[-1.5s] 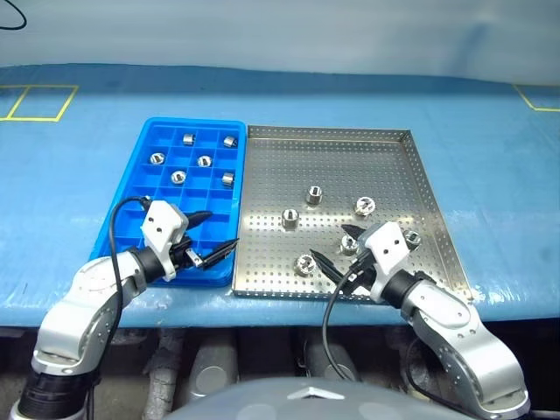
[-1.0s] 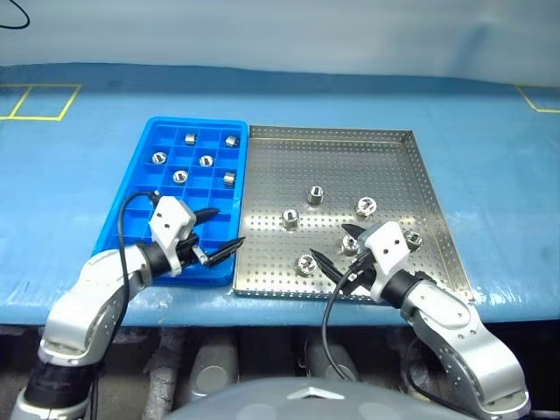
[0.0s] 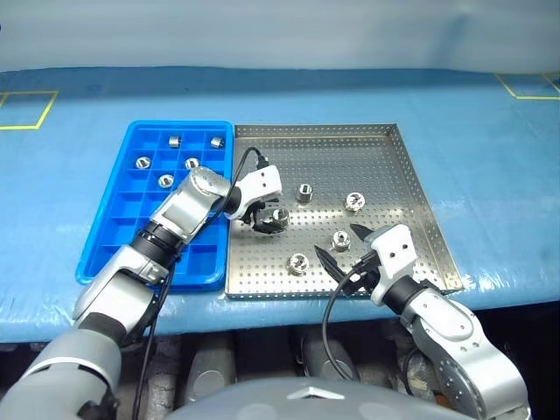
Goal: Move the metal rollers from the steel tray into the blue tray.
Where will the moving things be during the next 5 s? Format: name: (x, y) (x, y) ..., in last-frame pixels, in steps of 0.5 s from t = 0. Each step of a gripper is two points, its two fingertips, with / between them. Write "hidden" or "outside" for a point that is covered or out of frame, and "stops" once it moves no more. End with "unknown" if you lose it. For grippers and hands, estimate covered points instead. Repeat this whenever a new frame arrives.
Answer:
metal roller: (280, 218) (235, 205) (190, 192) (152, 179) (153, 173) (145, 189) (145, 199) (132, 203) (122, 209) (119, 210) (117, 211)
metal roller: (297, 263) (302, 265) (307, 266) (314, 268) (313, 267) (308, 266) (306, 265) (302, 264) (295, 259) (296, 250) (302, 214)
metal roller: (304, 192) (312, 194) (320, 195) (330, 197) (329, 197) (320, 195) (317, 194) (310, 194) (299, 192) stops
metal roller: (340, 241) (347, 242) (353, 244) (362, 248) (361, 248) (353, 244) (350, 243) (345, 241) (336, 237) stops
metal roller: hidden hidden (417, 245) (424, 251) (423, 250) (414, 243) (411, 241) (406, 236) (393, 229) stops
metal roller: (354, 202) (362, 205) (370, 208) (380, 213) (379, 212) (370, 208) (366, 207) (359, 204) (348, 199) stops
left gripper: (279, 202)/(284, 228) (230, 194)/(242, 213) (181, 187)/(199, 198) (142, 179)/(162, 184) (143, 174)/(163, 177) (135, 190)/(157, 192) (163, 189)/(189, 197) (276, 186)/(289, 221) (298, 232)/(296, 268) (298, 231)/(297, 260) (300, 202)/(309, 223)
right gripper: (314, 245)/(350, 225) (289, 238)/(322, 214) (263, 231)/(295, 203) (248, 233)/(274, 201) (250, 234)/(278, 205) (258, 233)/(288, 207) (269, 232)/(300, 207) (309, 249)/(343, 225) (322, 279)/(355, 254) (316, 269)/(350, 246) (309, 262)/(342, 238)

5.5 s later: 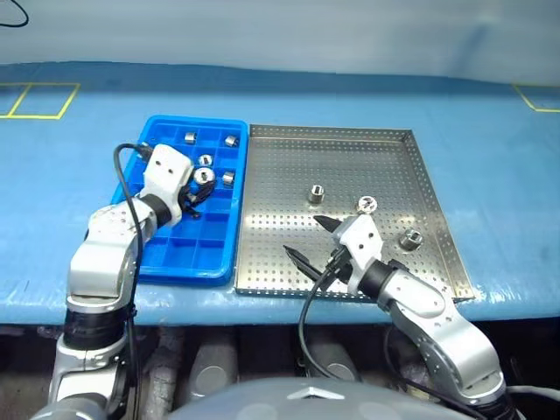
metal roller: hidden (153, 192) (172, 186) (171, 186) (163, 189) (142, 199) (126, 208) (123, 209) hidden hidden hidden
metal roller: (204, 178) (157, 209) (130, 235) (136, 227) hidden hidden (112, 260) (110, 262) hidden hidden hidden
metal roller: (316, 194) (326, 197) (342, 200) (340, 200) (333, 199) (316, 194) (303, 192) (292, 191) (254, 186) (216, 181) (200, 185)
metal roller: hidden (359, 247) hidden (371, 254) (366, 250) hidden hidden (338, 239) (346, 242) (353, 244) (355, 245)
metal roller: (410, 240) (420, 247) (436, 259) (435, 258) (427, 253) (409, 240) (397, 232) (396, 232) (405, 237) (414, 242) (415, 243)
metal roller: (366, 207) (376, 211) (393, 219) (391, 218) (384, 214) (366, 207) (352, 201) (352, 201) (361, 204) (370, 208) (371, 208)
left gripper: (193, 175)/(214, 182) (146, 207)/(170, 212) (119, 234)/(143, 235) (126, 227)/(148, 229) (146, 186)/(185, 191) (264, 164)/(287, 191) (298, 172)/(314, 198) (291, 179)/(303, 202) (249, 178)/(265, 194) (207, 177)/(227, 187) (189, 183)/(210, 189)
right gripper: (283, 246)/(313, 217) (247, 251)/(270, 215) (233, 259)/(253, 219) (239, 258)/(260, 220) (251, 249)/(276, 214) (275, 251)/(304, 222) (286, 249)/(318, 224) (286, 246)/(318, 222) (274, 244)/(305, 218) (262, 243)/(291, 214) (259, 243)/(287, 214)

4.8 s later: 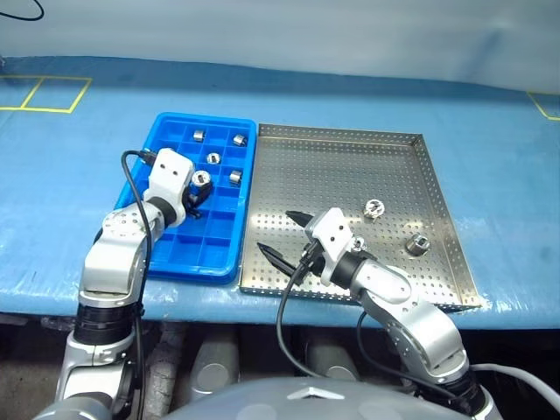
metal roller: hidden (144, 198) hidden (123, 212) (123, 211) (123, 211) (134, 205) (152, 196) (168, 188) stops
metal roller: hidden hidden hidden (111, 263) (112, 263) (112, 262) hidden hidden (150, 234) hidden hidden
metal roller: (201, 179) (197, 192) hidden (179, 206) (180, 206) (181, 205) hidden hidden hidden (220, 193) (217, 193)
metal roller: (356, 245) (353, 244) hidden (334, 236) (335, 237) (336, 237) (297, 204) (248, 190) (218, 203) (232, 212) (233, 226)
metal roller: (417, 244) (412, 241) (414, 241) (391, 228) (393, 228) (394, 229) (404, 236) (419, 246) (433, 257) stops
metal roller: (374, 209) (367, 207) (370, 207) (347, 199) (347, 199) (348, 199) (359, 203) (375, 210) (390, 217) stops
left gripper: (191, 178)/(212, 185) (187, 192)/(207, 196) (235, 150)/(266, 171) (321, 192)/(332, 224) (307, 206)/(316, 241) (295, 223)/(302, 259) (247, 204)/(266, 233) (199, 199)/(226, 225) (172, 207)/(203, 232) (183, 201)/(217, 223) (200, 192)/(232, 217)
right gripper: (257, 242)/(285, 213) (262, 245)/(291, 216) (275, 241)/(306, 213) (325, 255)/(362, 235) (319, 245)/(353, 231) (320, 237)/(345, 228) (284, 205)/(306, 196) (237, 194)/(258, 184) (210, 210)/(228, 196) (229, 212)/(248, 199) (254, 197)/(276, 182)

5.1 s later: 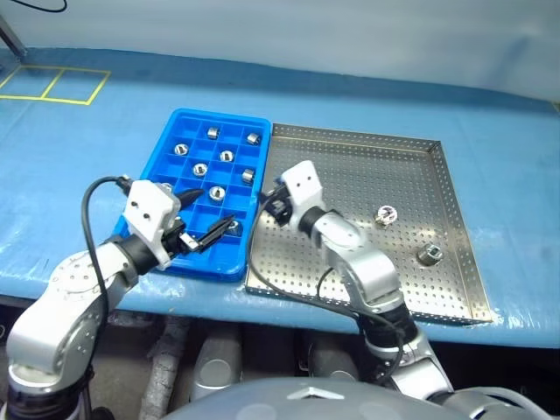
metal roller: (164, 190) (143, 200) (123, 211) (121, 212) (124, 210) (128, 208) hidden (173, 186) (177, 185) (177, 185) hidden
metal roller: hidden hidden (108, 266) (109, 264) (112, 262) (115, 259) hidden (155, 230) (158, 229) (159, 228) (169, 224)
metal roller: (217, 193) hidden hidden hidden hidden (184, 203) (196, 199) hidden hidden hidden hidden
metal roller: (234, 228) hidden hidden hidden hidden hidden (218, 233) hidden hidden hidden hidden
metal roller: (430, 255) (412, 242) (394, 230) (389, 226) (386, 224) (383, 221) (284, 187) (215, 195) (204, 205) (200, 201) (191, 194)
metal roller: (386, 215) (367, 208) (348, 201) (347, 200) (350, 201) (353, 202) (365, 206) (388, 217) (397, 222) (398, 222) (409, 230)
left gripper: (204, 190)/(235, 215) (242, 189)/(267, 216) (279, 187)/(300, 217) (286, 188)/(305, 218) (284, 190)/(304, 219) (282, 192)/(302, 220) (215, 187)/(244, 210) (164, 213)/(199, 228) (159, 216)/(193, 233) (169, 215)/(203, 233) (159, 218)/(195, 234)
right gripper: (259, 194)/(282, 178) (315, 212)/(339, 200) (370, 229)/(396, 221) (376, 229)/(400, 221) (374, 224)/(397, 218) (373, 220)/(394, 216) (271, 188)/(295, 181) (205, 201)/(225, 188) (195, 211)/(213, 197) (192, 208)/(209, 194) (182, 202)/(201, 187)

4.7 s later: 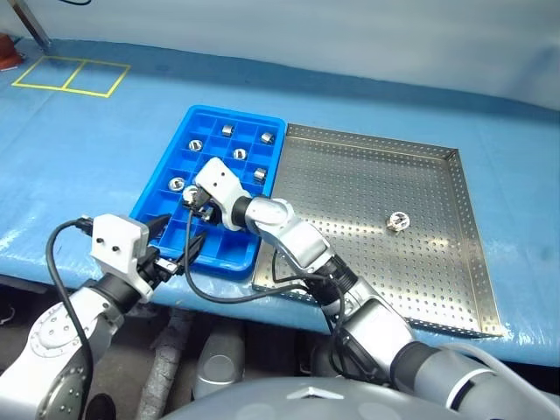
metal roller: (177, 185) hidden hidden hidden (208, 175) (200, 177) (178, 187) (124, 212) (112, 219) (117, 215) (121, 213)
metal roller: (158, 228) (175, 221) (190, 215) (193, 213) (186, 216) (180, 219) hidden hidden (101, 273) (105, 269) (109, 267)
metal roller: hidden hidden (261, 186) (266, 186) hidden (250, 187) (243, 189) hidden hidden (175, 208) (178, 206)
metal roller: hidden hidden hidden hidden (270, 223) hidden (245, 228) (211, 236) hidden hidden hidden
metal roller: (192, 195) (191, 193) (190, 190) (195, 185) (209, 187) (213, 201) (207, 205) hidden (132, 239) (137, 236) (140, 234)
metal roller: (398, 222) (417, 234) (433, 245) (438, 248) (429, 242) (422, 237) (401, 225) (352, 200) (335, 195) stops
left gripper: (172, 214)/(206, 233) (151, 220)/(188, 235) (137, 223)/(176, 236) (148, 216)/(188, 229) (159, 210)/(197, 225) (165, 205)/(203, 221) (208, 179)/(240, 201) (272, 168)/(296, 193) (282, 177)/(304, 203) (275, 181)/(297, 206) (273, 182)/(295, 206)
right gripper: (183, 203)/(201, 188) (182, 201)/(200, 186) (182, 198)/(200, 183) (187, 194)/(205, 179) (199, 195)/(218, 181) (211, 199)/(231, 184) (256, 164)/(289, 151) (339, 178)/(372, 173) (332, 188)/(362, 183) (322, 191)/(350, 185) (317, 189)/(343, 183)

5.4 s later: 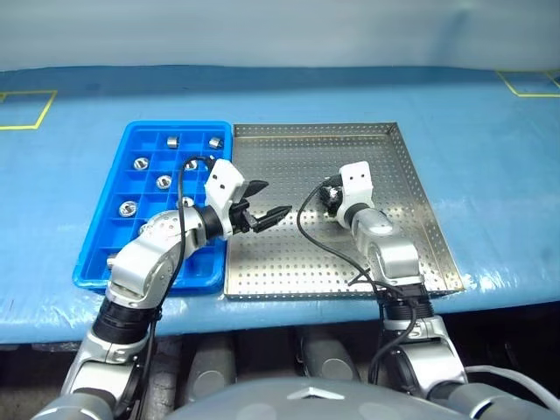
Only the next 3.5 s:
metal roller: (128, 209) (130, 207) hidden (169, 188) (179, 184) (177, 186) (155, 195) (131, 207)
metal roller: (115, 262) hidden hidden (150, 234) (160, 229) (162, 228) hidden hidden
metal roller: (185, 204) (187, 203) (203, 198) hidden (231, 191) (233, 191) hidden (187, 203)
metal roller: hidden (208, 237) (222, 232) hidden hidden hidden hidden (209, 238)
metal roller: (147, 231) hidden hidden (184, 211) (193, 208) (195, 207) hidden hidden
metal roller: (333, 195) (324, 181) (260, 171) (203, 231) (203, 232) (205, 239) (192, 250) (177, 263)
left gripper: (269, 183)/(292, 207) (266, 179)/(290, 203) (190, 180)/(223, 200) (152, 220)/(190, 236) (143, 227)/(182, 243) (156, 221)/(192, 238) (203, 191)/(235, 211) (255, 171)/(282, 195)
right gripper: (322, 191)/(343, 186) (309, 170)/(333, 166) (248, 172)/(269, 163) (192, 236)/(213, 222) (185, 243)/(211, 222) (204, 241)/(227, 223) (262, 225)/(291, 208) (317, 220)/(352, 204)

